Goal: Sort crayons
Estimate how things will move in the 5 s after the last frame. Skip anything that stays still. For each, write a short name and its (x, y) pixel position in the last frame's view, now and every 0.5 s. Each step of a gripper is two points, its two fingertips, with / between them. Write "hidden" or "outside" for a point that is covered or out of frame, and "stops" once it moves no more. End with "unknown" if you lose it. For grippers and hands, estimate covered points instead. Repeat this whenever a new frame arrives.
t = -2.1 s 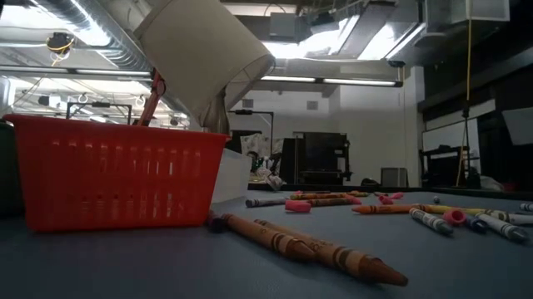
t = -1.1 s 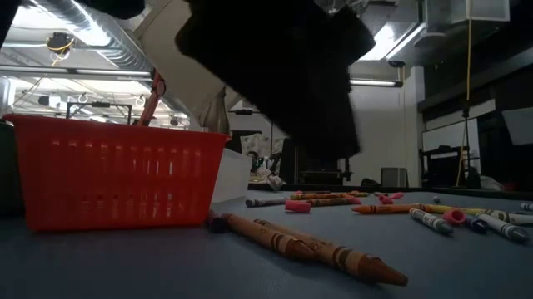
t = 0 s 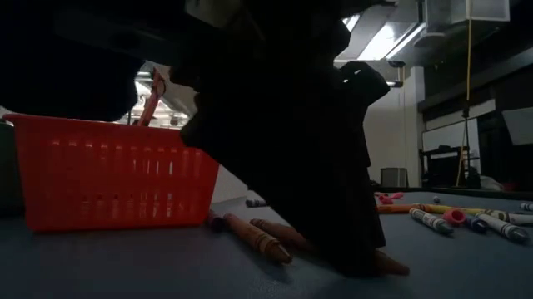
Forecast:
brown crayon: (329, 248) (321, 242) (321, 179) (271, 79) (225, 112) (183, 99) (137, 80) (140, 178) (143, 204) stops
tan crayon: (258, 238) (86, 240) (75, 234) stops
red plastic basket: (117, 174) (106, 174) stops
robot's left gripper: (367, 250)/(355, 261) (366, 248)/(365, 249) (376, 168)/(376, 168) (303, 77)/(303, 77) (248, 118)/(248, 118) (210, 116)/(210, 116) (166, 96)/(166, 96) (161, 85)/(159, 84) (147, 64)/(144, 50) outside outside
robot's right gripper: outside outside outside/(457, 11) (476, 11)/(459, 21) stops

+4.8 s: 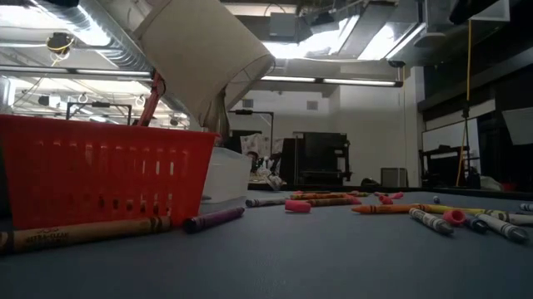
tan crayon: (75, 234) (75, 234) (75, 234) (75, 234) (75, 234) (82, 233) (97, 169) (116, 105) (133, 90) (132, 134) (104, 202)
robot's left gripper: outside outside outside (25, 211)/(28, 212) (39, 248)/(43, 253) (30, 255)/(31, 256) (58, 190)/(58, 190) (112, 85)/(113, 84) (130, 101)/(130, 101) (130, 102)/(130, 103) (154, 106)/(158, 107)

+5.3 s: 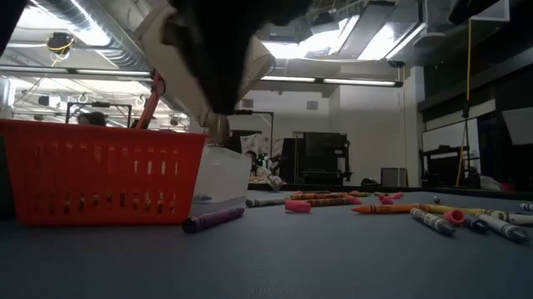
brown crayon: (143, 204) (143, 204) (143, 204) (143, 204) (143, 204) (140, 204) (128, 202) (122, 201) stops
purple crayon: (213, 219) (213, 219) (213, 219) (213, 219) (212, 219) (205, 218) (200, 216) (203, 212) (210, 149) (218, 86) (227, 45)
robot's left gripper: (222, 115)/(229, 113) (291, 120)/(301, 114) (265, 175)/(273, 174) (248, 187)/(256, 189) (235, 211)/(242, 214) (226, 224)/(232, 228) (228, 227)/(230, 229) (240, 223)/(241, 223) (278, 153)/(278, 153) (252, 82)/(252, 82) (256, 40)/(256, 39)
robot's right gripper: (475, 10)/(458, 21) (474, 10)/(457, 21) (476, 34)/(459, 41) (481, 87)/(464, 89) (480, 86)/(463, 89) (480, 86)/(463, 88) (480, 85)/(463, 88) (480, 85)/(463, 88) (480, 85)/(463, 88) (480, 84)/(463, 87) (476, 82)/(460, 85)

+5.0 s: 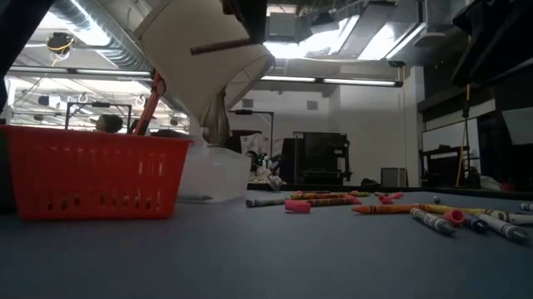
purple crayon: (227, 45) (162, 22) (52, 93) hidden hidden hidden hidden hidden hidden hidden hidden
robot's left gripper: (256, 40)/(256, 39) (182, 22)/(183, 22) (83, 92)/(83, 92) (66, 143)/(67, 144) (65, 152)/(66, 153) (80, 152)/(86, 153) (94, 151)/(100, 152) (95, 151)/(102, 152) stops
robot's right gripper: (476, 82)/(460, 85) (476, 80)/(460, 84) (437, 57)/(428, 62) (372, 88)/(373, 91) (349, 115)/(350, 115) (325, 97)/(323, 100) (337, 84)/(329, 92) (413, 155)/(385, 158) (445, 219)/(410, 215) (441, 238)/(407, 231) (436, 237)/(407, 231)

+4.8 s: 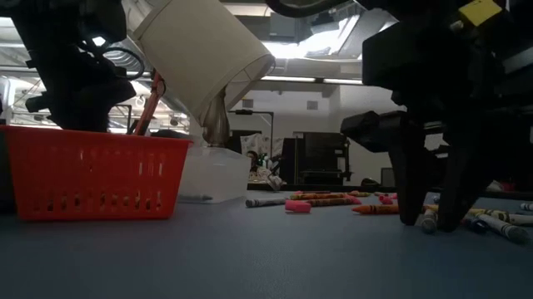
gray crayon: (429, 221) (421, 220) (395, 215) (312, 132) (230, 49) (204, 21) (201, 13) (200, 2) (200, 2) (199, 2) (139, 25)
robot's left gripper: (99, 151)/(105, 151) (99, 150)/(105, 151) (109, 138)/(116, 138) (152, 85)/(154, 80) (176, 18)/(173, 6) (178, 10)/outside outside outside outside outside (138, 6)/(137, 5)
robot's right gripper: (439, 238)/(406, 231) (419, 234)/(414, 233) (386, 223)/(381, 222) (296, 143)/(295, 142) (218, 43)/(219, 44) (194, 8)/(195, 9) (192, 1)/(193, 2) outside outside outside (220, 69)/(224, 76)

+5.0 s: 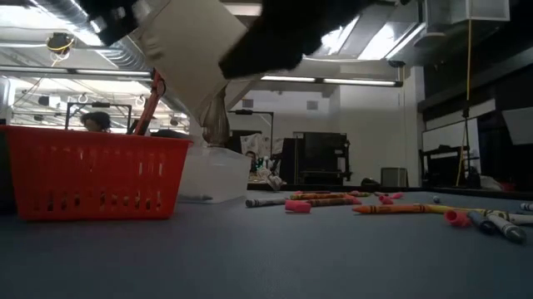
white crayon: (521, 219) (521, 219) (521, 219) (521, 219) (521, 219) (520, 219) (518, 219) (517, 219) (452, 184) (371, 140) (253, 56)
dark blue crayon: (482, 223) (482, 223) (482, 223) (482, 223) (482, 223) (481, 222) (478, 222) (475, 222) (467, 221) (458, 220) (455, 220)
pink eraser cap: (457, 218) (457, 218) (457, 218) (457, 218) (457, 218) (458, 218) (459, 218) (460, 218) (453, 218) (445, 218) (441, 218)
robot's left gripper: (138, 6)/(137, 5) (1, 78)/outside (3, 116)/outside (14, 130)/(9, 125) (28, 127)/(24, 122) (33, 127)/(30, 122) (55, 120)/(52, 114) (77, 105)/(75, 98) (121, 58)/(117, 47) (131, 38)/(126, 26) (132, 37)/(126, 25)
robot's right gripper: (220, 69)/(224, 76) (291, 127)/(283, 133) (353, 165)/(349, 169) (464, 183)/(446, 182) outside/(523, 215) outside/(530, 226) outside (527, 234)/(527, 233) (503, 219)/(501, 218) (382, 142)/(381, 141) (208, 23)/(208, 24)

